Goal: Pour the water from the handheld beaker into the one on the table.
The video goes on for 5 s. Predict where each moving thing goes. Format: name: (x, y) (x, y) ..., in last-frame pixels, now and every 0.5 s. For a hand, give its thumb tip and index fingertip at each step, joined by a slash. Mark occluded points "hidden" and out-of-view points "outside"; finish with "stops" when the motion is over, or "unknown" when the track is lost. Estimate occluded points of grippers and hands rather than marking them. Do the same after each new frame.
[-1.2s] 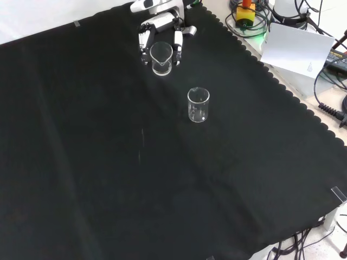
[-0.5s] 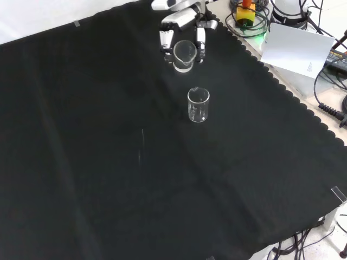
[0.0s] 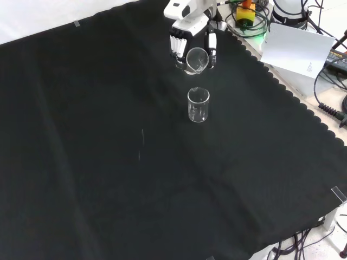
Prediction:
clear glass beaker: (196, 61) (198, 65) (198, 69) (198, 71) (198, 74) (199, 74) (200, 75) (199, 75) stops
white five-fingered robot hand: (211, 66)/(182, 64) (212, 68)/(183, 68) (211, 71)/(183, 74) (212, 73)/(184, 78) (213, 74)/(184, 82) (214, 74)/(185, 83) (215, 74)/(185, 83) (213, 75)/(184, 83) stops

